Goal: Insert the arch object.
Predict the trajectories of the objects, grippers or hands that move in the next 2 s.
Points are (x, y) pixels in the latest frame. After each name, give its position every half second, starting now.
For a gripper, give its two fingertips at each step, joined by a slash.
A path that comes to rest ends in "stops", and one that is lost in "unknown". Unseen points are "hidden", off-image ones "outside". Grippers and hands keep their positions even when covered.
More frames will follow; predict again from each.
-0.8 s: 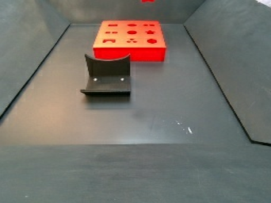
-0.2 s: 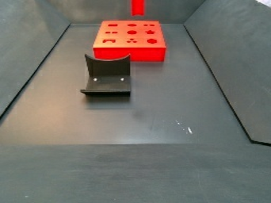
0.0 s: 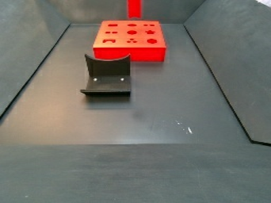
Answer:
red arch peg: (135, 5) (124, 11) (114, 17) (107, 21) (106, 24)
robot gripper: outside outside outside (95, 4)/(112, 3) (96, 14)/(114, 13)

